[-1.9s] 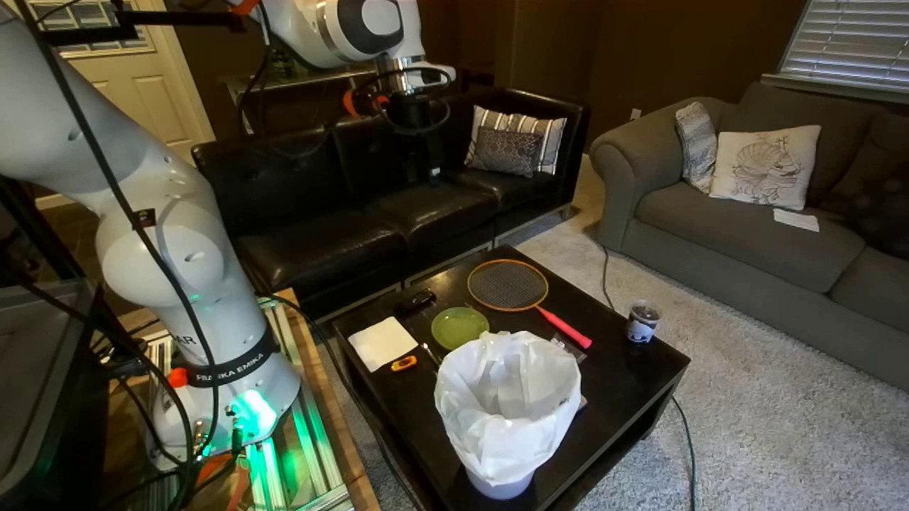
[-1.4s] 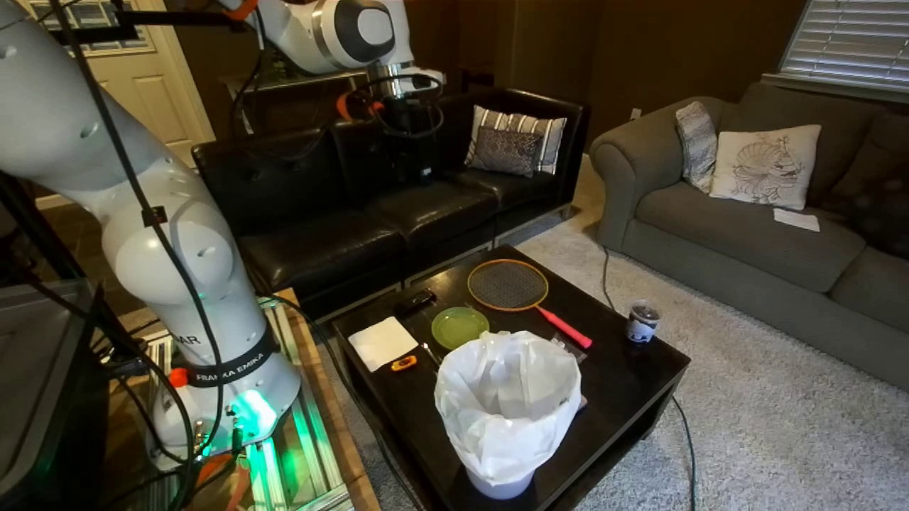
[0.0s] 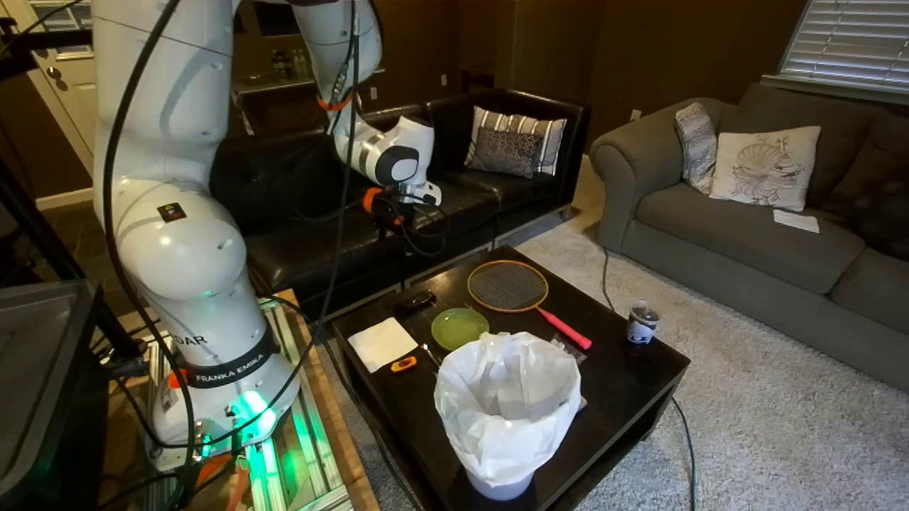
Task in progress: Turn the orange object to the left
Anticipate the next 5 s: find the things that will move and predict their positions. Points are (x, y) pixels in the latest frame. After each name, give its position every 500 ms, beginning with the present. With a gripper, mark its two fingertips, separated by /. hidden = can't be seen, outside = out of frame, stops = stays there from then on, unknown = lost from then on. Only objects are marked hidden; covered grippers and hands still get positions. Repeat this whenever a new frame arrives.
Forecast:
gripper: (406, 260)/(384, 243) (406, 259)/(384, 243) (406, 259)/(384, 243) (406, 259)/(384, 243) (406, 259)/(385, 243) (406, 259)/(385, 243) (406, 259)/(384, 243) (393, 272)/(373, 255) (393, 294)/(373, 278) (392, 313)/(371, 298) (391, 319)/(371, 302)

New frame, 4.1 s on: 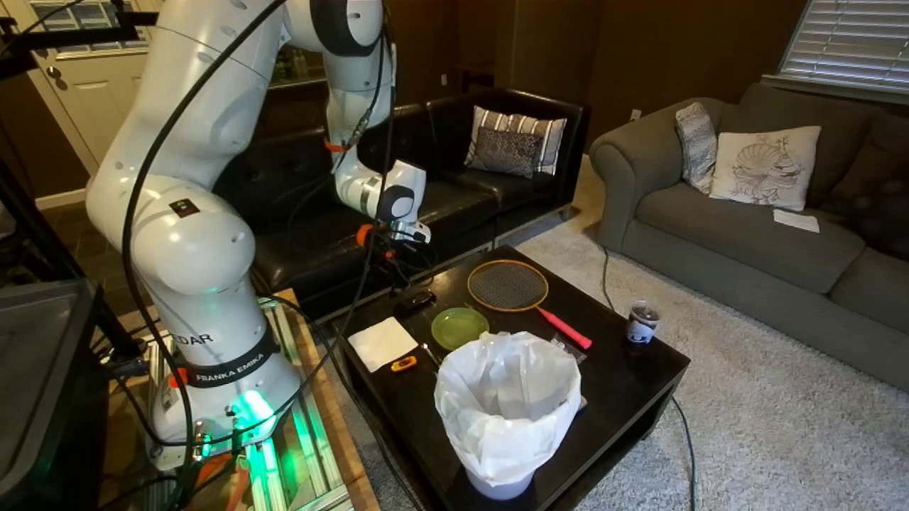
gripper: (394, 297)/(374, 281) (391, 314)/(370, 299) (391, 322)/(372, 305) (390, 343)/(374, 323) (390, 346)/(377, 326) (398, 353)/(386, 333) (406, 358)/(394, 339) (409, 365)/(398, 346) (409, 368)/(397, 349) (410, 369)/(399, 352) (408, 367)/(403, 359)

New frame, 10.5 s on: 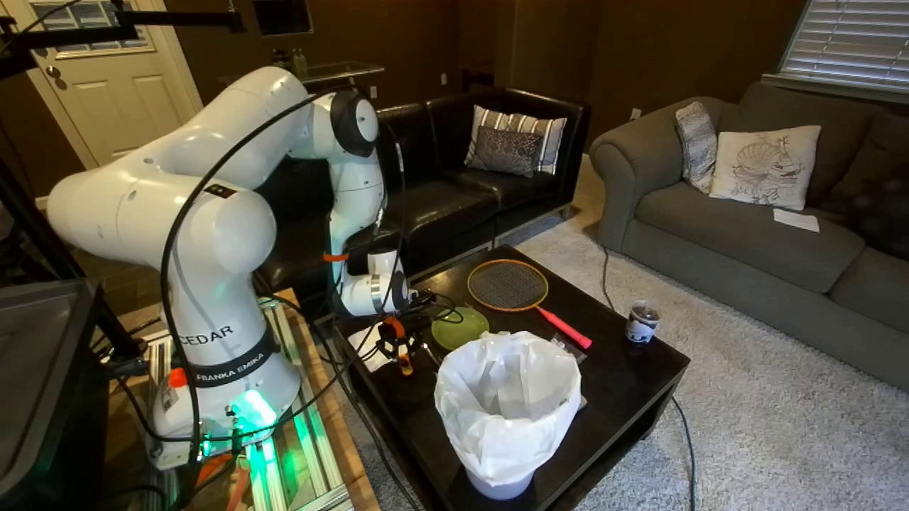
gripper: (412, 362)/(402, 366) (412, 363)/(402, 367) (412, 363)/(402, 366) (416, 361)/(398, 367) (421, 355)/(394, 365) (421, 344)/(391, 353) (419, 333)/(388, 334) (414, 324)/(385, 316) (397, 318)/(377, 303) (392, 316)/(382, 296) (401, 318)/(394, 300)

